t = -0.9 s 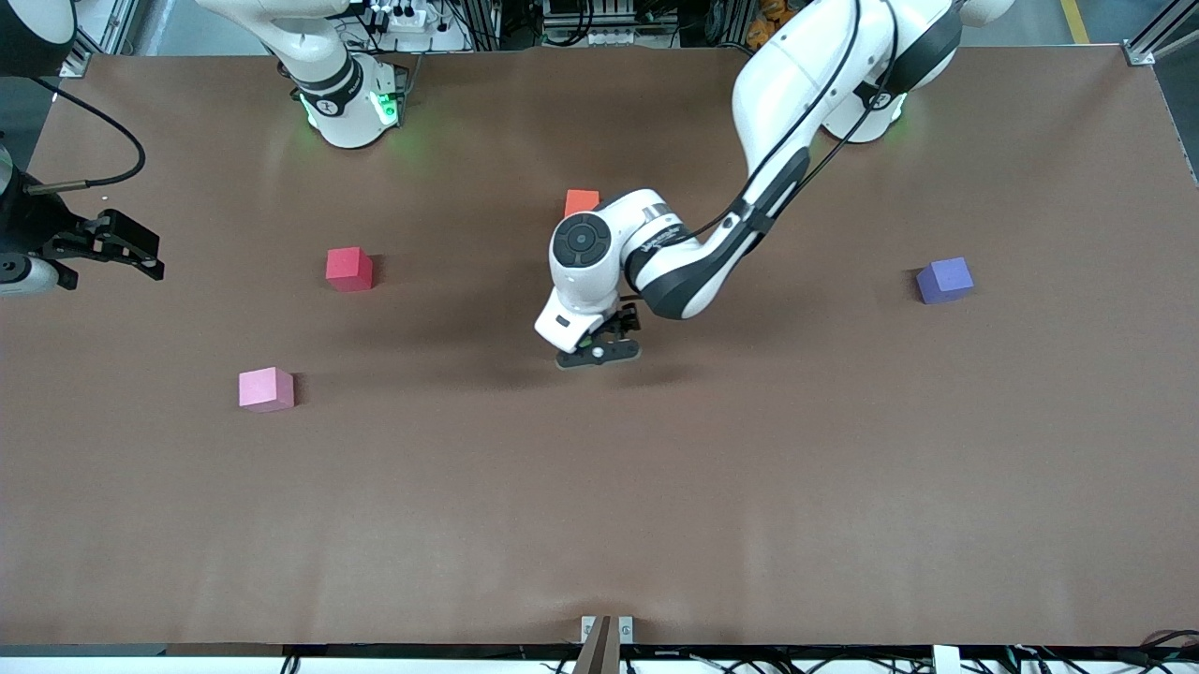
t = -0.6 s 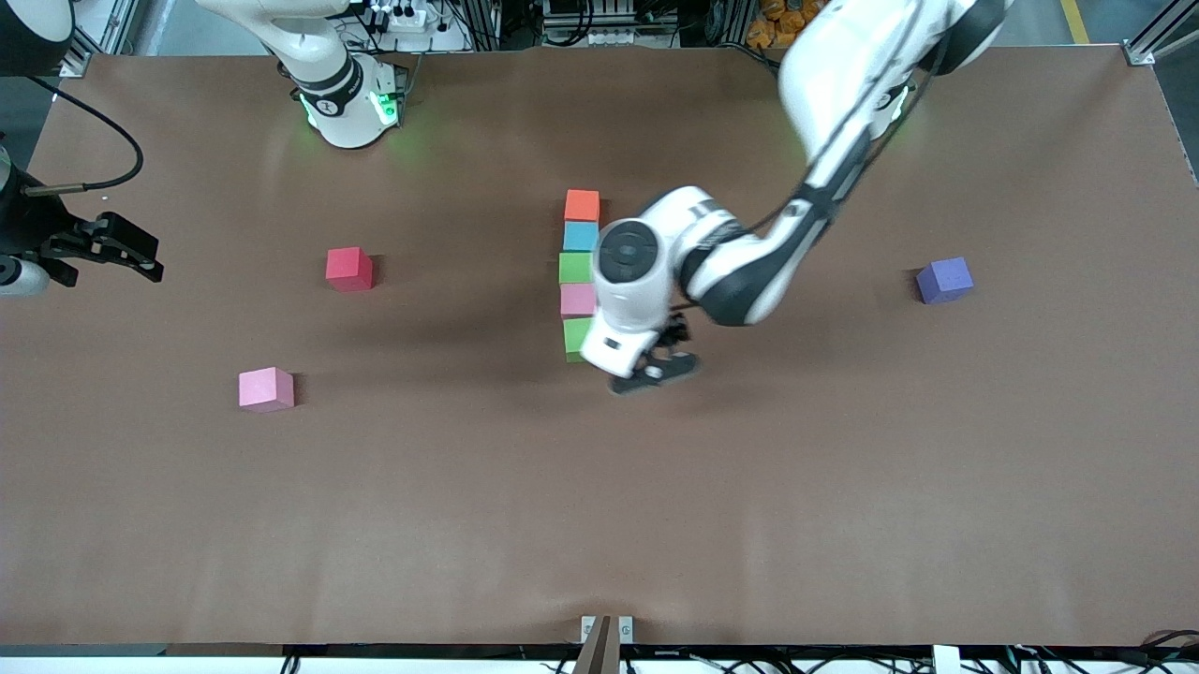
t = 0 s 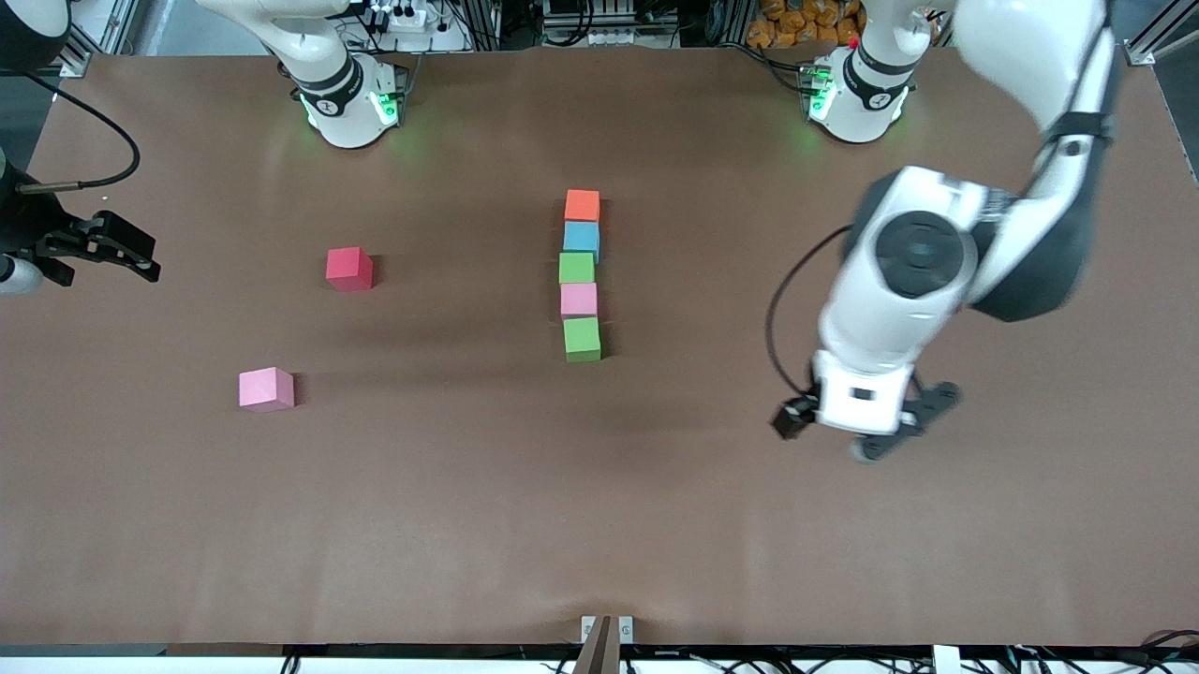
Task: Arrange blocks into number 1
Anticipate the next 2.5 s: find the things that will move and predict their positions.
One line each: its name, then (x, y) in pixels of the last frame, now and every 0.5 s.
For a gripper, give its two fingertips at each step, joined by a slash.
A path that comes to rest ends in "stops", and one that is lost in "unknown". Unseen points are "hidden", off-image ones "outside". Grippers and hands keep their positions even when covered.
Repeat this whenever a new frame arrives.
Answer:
robot's left gripper: (791, 432)/(843, 396) (859, 388)/(919, 363) (896, 292)/(959, 274) (995, 262)/(1069, 248) (988, 219)/(1067, 218) (987, 219)/(1066, 218)

